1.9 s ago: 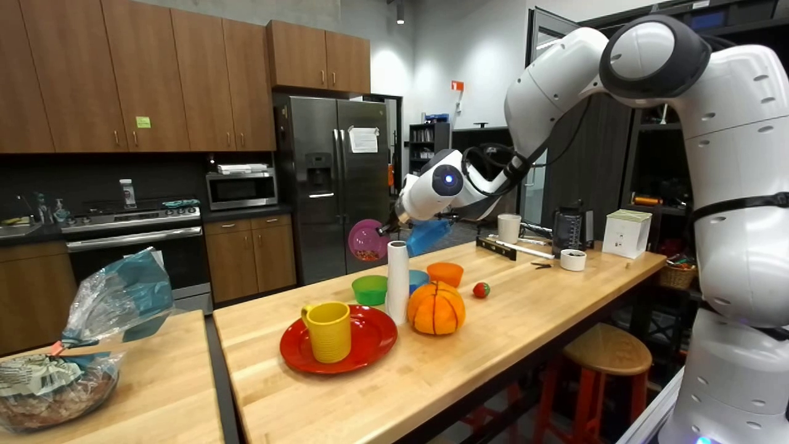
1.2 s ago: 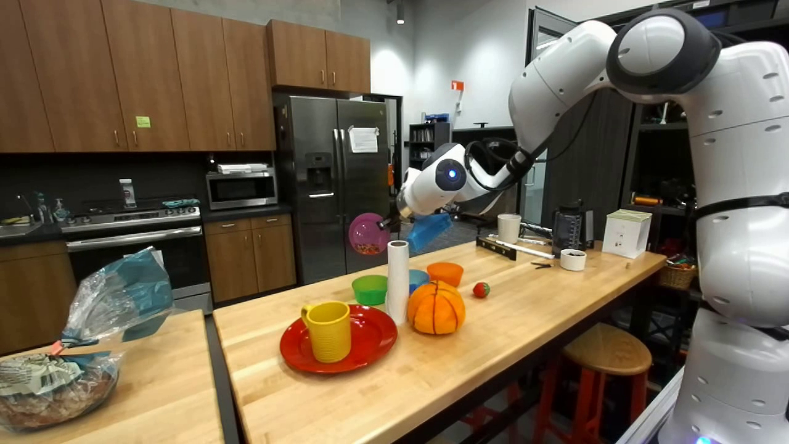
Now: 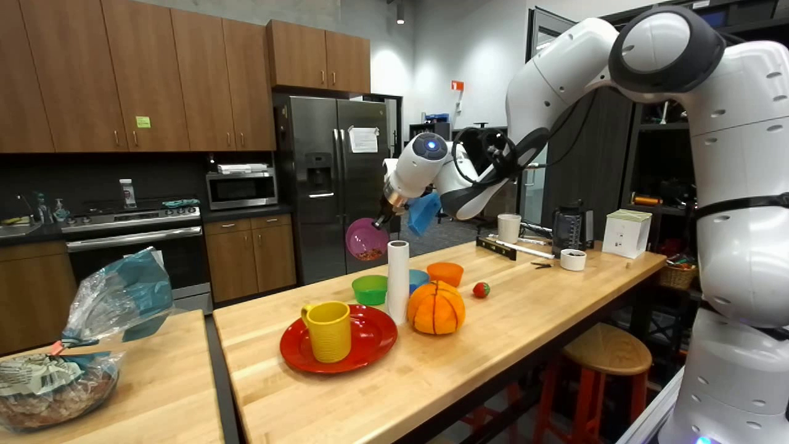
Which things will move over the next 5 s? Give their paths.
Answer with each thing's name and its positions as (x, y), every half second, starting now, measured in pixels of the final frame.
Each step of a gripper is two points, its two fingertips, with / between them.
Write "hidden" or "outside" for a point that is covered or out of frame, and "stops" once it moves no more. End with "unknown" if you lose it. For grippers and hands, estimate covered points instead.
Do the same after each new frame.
pink plastic bowl: (366, 239) (370, 238) (372, 241) (374, 246) (373, 242) (371, 236) (370, 232) (368, 229) (367, 225) (366, 221) (365, 217)
small colorful food pieces: (370, 255) (375, 253) (377, 254) (378, 260) (376, 255) (374, 249) (370, 246) (367, 243) (367, 245) (369, 271) (372, 291)
gripper: (378, 225)/(377, 226) (380, 222)/(380, 223) (380, 222)/(380, 223) (381, 228)/(381, 229) (378, 223)/(378, 224) (376, 216)/(376, 217) (376, 213)/(375, 214) (375, 210)/(375, 211) (374, 205)/(373, 206) (372, 202)/(372, 203) (372, 197)/(372, 198)

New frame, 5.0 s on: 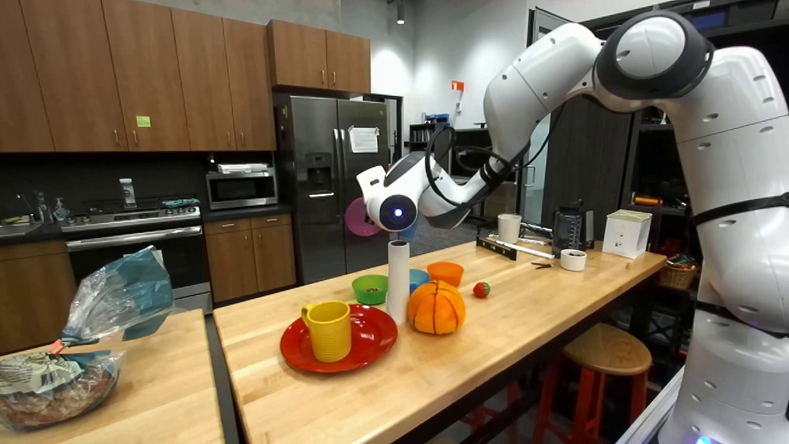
pink plastic bowl: (365, 217) (365, 211) (366, 216) (379, 206) (400, 207) (418, 208) (430, 208) (444, 212) (454, 223) (464, 234) (471, 244)
gripper: (372, 197)/(372, 198) (372, 192)/(372, 193) (375, 197)/(374, 198) (387, 187)/(387, 188) (410, 192)/(409, 193) (431, 194)/(430, 195) (442, 197)/(442, 198) (458, 202)/(458, 202) (474, 215)/(473, 216) (482, 228)/(481, 229) (488, 240)/(487, 240)

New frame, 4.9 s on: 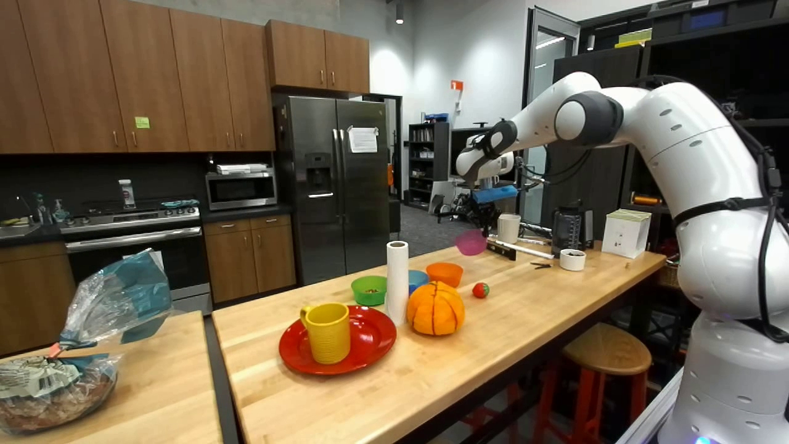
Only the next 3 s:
pink plastic bowl: (471, 242) (472, 252) (474, 260) (475, 264) stops
gripper: (487, 237)/(486, 237) (490, 247)/(489, 247) (491, 256)/(490, 256) (498, 258)/(486, 258) (498, 243)/(476, 243) (489, 234)/(468, 234) (480, 225)/(461, 226)

